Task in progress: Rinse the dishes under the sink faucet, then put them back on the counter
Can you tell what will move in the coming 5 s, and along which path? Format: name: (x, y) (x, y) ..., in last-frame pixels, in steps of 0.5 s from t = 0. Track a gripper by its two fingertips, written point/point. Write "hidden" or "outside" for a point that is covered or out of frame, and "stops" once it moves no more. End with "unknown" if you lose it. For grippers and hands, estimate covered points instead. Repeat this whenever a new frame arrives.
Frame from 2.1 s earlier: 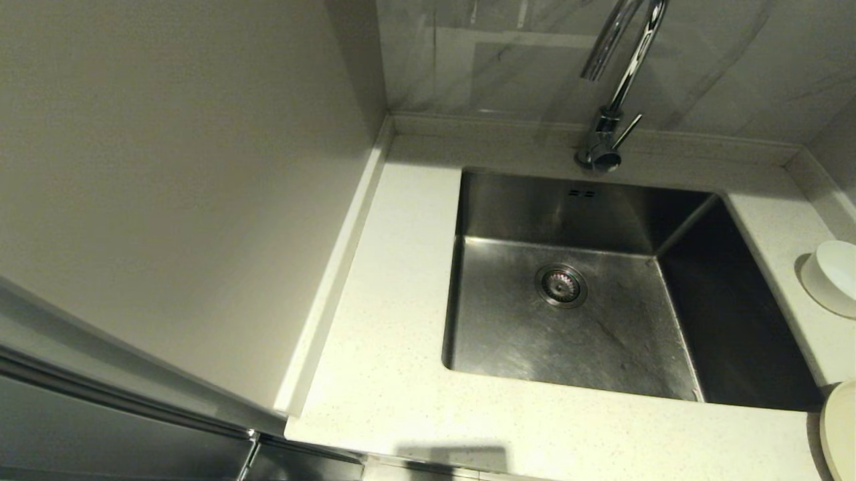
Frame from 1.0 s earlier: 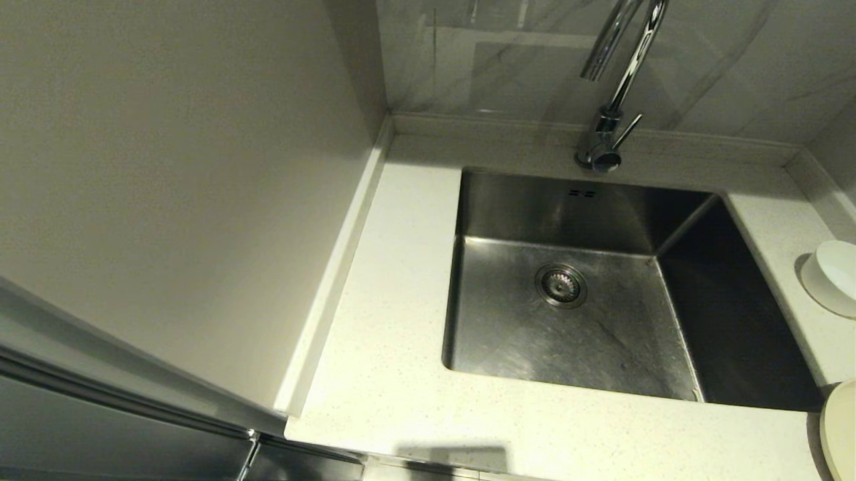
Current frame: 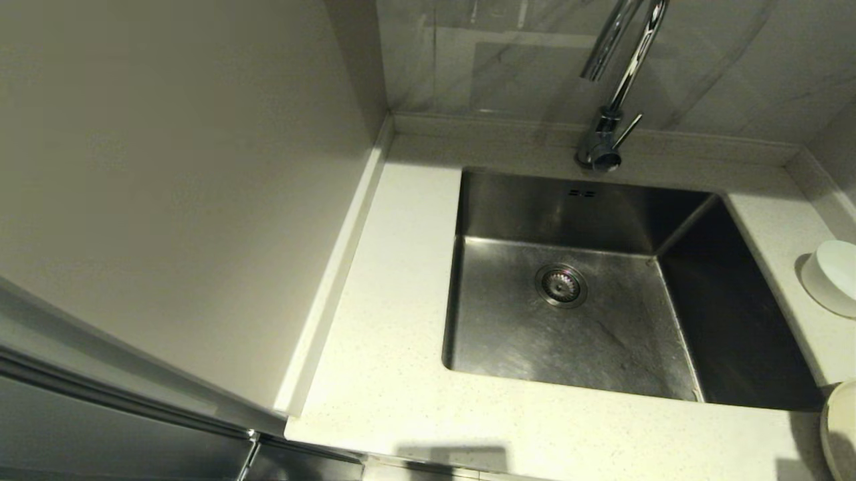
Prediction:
small white bowl: (839, 278) (839, 278) (839, 278) (839, 278) (839, 278) (839, 278) (839, 278) (837, 275) (822, 261) (764, 240) (712, 239)
robot's right gripper: outside outside outside outside outside outside outside (847, 288)/outside outside (848, 260)/(850, 261) (744, 256)/(746, 256)

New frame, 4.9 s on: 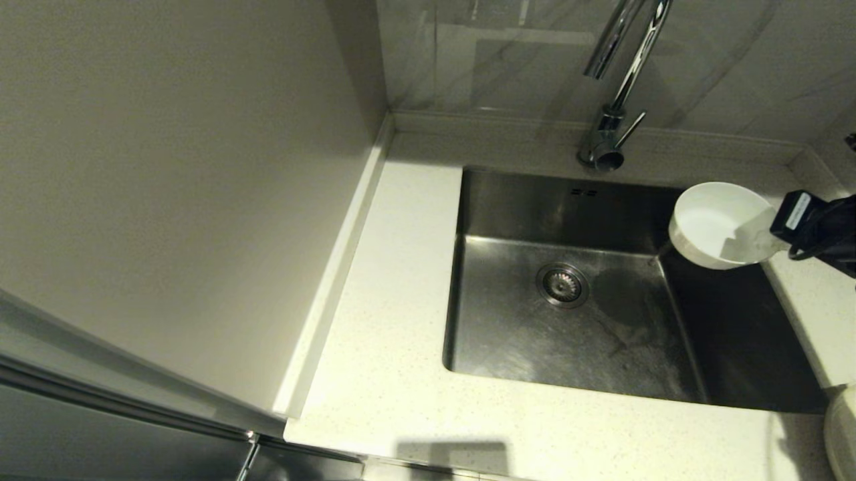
small white bowl: (722, 226) (683, 273) (642, 293) (592, 287) (563, 283) (544, 280) (532, 277) (536, 275) (539, 275) (542, 278) (544, 279)
robot's right gripper: (760, 242)/(762, 242) (725, 268)/(726, 268) (674, 285)/(676, 285) (621, 275)/(622, 275) (588, 283)/(589, 283) (557, 267)/(558, 267) (557, 269)/(558, 269) (562, 263)/(563, 262) (559, 269)/(572, 267) (560, 258)/(597, 253) (704, 223)/(770, 209)

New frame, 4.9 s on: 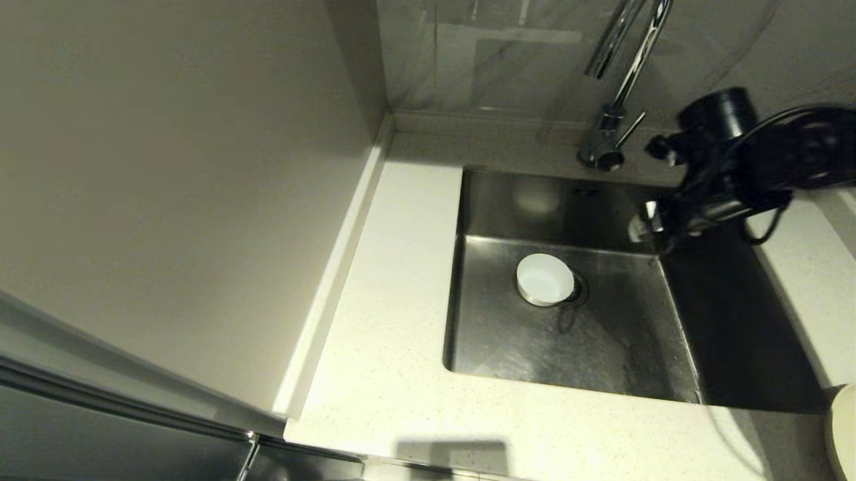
robot's right gripper: (637, 229)/(692, 219) outside outside outside outside outside outside outside outside outside outside

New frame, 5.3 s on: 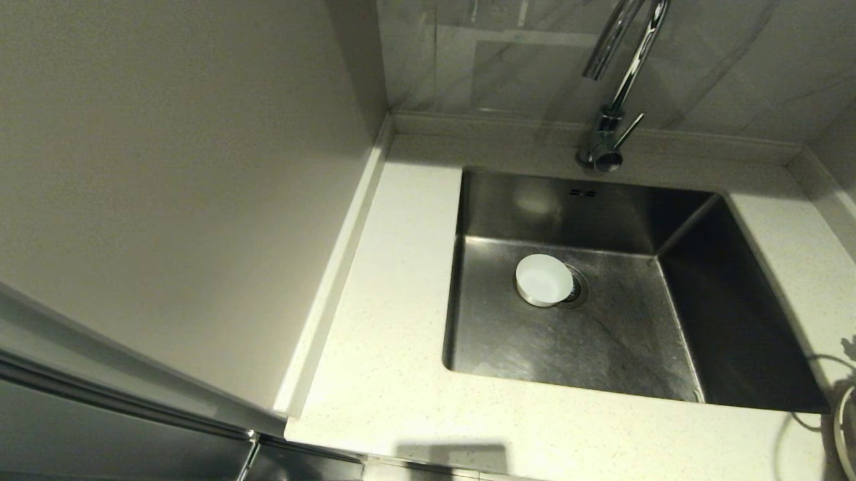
white soup spoon: hidden hidden hidden hidden (774, 299) (681, 285) (587, 271) (532, 265) (532, 263) (537, 262) (537, 269)
robot's right gripper: outside outside outside outside (742, 296)/(746, 295) (638, 253)/(642, 253) (564, 256)/(568, 256) (515, 265)/(518, 265) (522, 260)/(525, 261) (527, 257)/(530, 258) (521, 255)/(549, 257)

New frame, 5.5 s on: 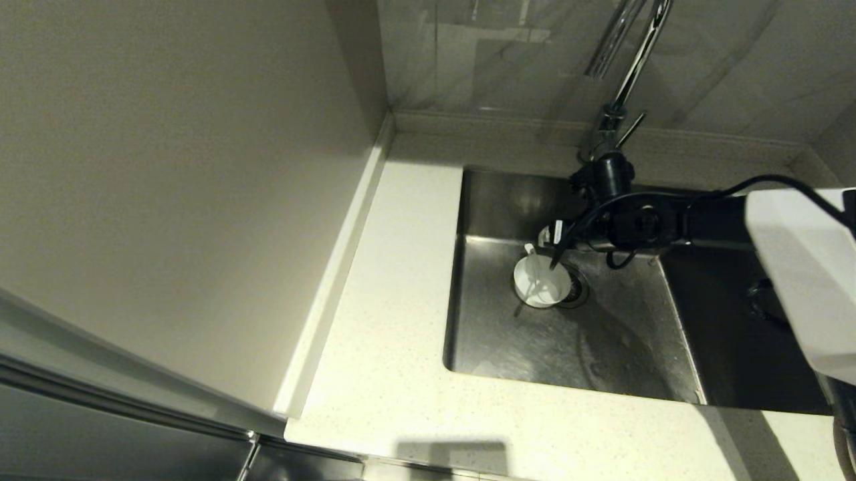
robot's right gripper: (545, 234)/(586, 238) (659, 227)/(689, 227) outside outside outside outside outside outside (838, 409)/outside (819, 397)/outside (818, 401)/outside

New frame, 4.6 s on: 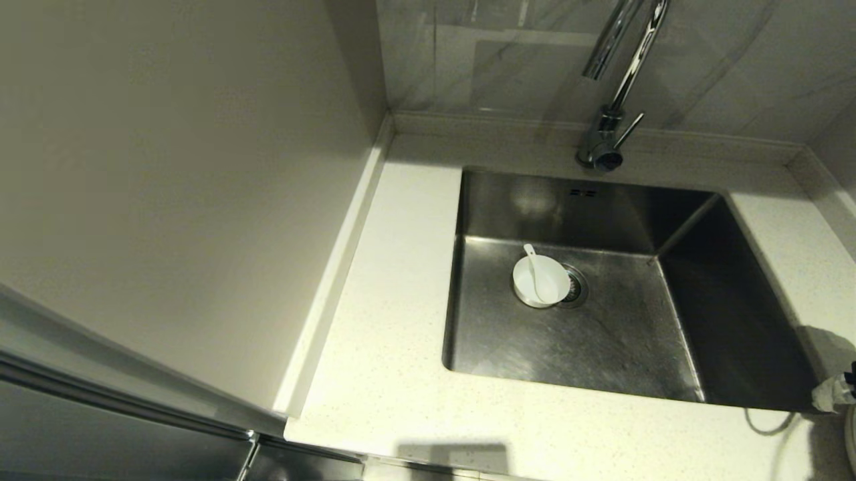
cream plate: (853, 434) (854, 435) (855, 438) (855, 431) (845, 395) (810, 347) (753, 312) (696, 277) (666, 243) (675, 208) (682, 183)
robot's right gripper: (820, 399)/outside (818, 400)/outside (848, 410)/outside outside (825, 373)/(827, 374) (755, 329)/(757, 329) (693, 292)/(695, 292) (651, 270)/(653, 269) (614, 209)/(616, 209) (638, 145)/(639, 147) (686, 109)/(687, 110)

